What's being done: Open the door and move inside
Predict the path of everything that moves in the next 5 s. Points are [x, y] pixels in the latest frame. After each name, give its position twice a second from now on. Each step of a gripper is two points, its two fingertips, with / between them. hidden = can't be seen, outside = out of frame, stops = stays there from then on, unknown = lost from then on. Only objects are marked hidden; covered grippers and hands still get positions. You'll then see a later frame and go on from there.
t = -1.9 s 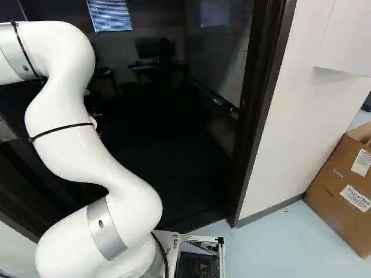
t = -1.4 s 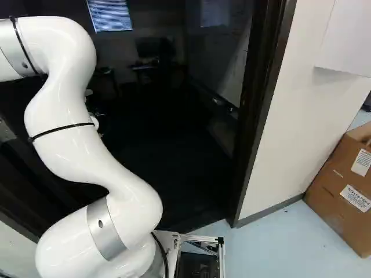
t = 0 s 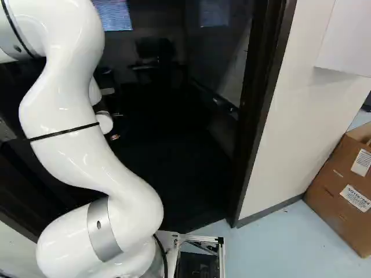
black robot gripper: [108, 105]/[125, 104] [115, 105]/[133, 105] [122, 106]/[140, 105] [130, 106]/[148, 106] [137, 107]/[155, 107] [144, 108]/[163, 108] [152, 109]/[171, 109] [159, 110]/[179, 111] [164, 111]/[184, 112] stops

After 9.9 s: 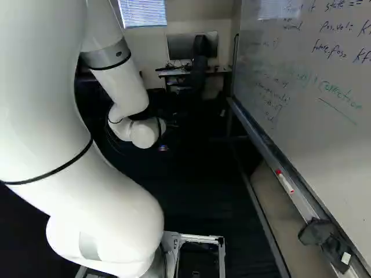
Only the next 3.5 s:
black robot gripper: [166, 111]/[185, 112] [166, 111]/[185, 112] [166, 111]/[185, 112] [166, 112]/[185, 113] [166, 112]/[185, 114] [165, 117]/[186, 119] [165, 122]/[186, 124] [165, 127]/[186, 129]

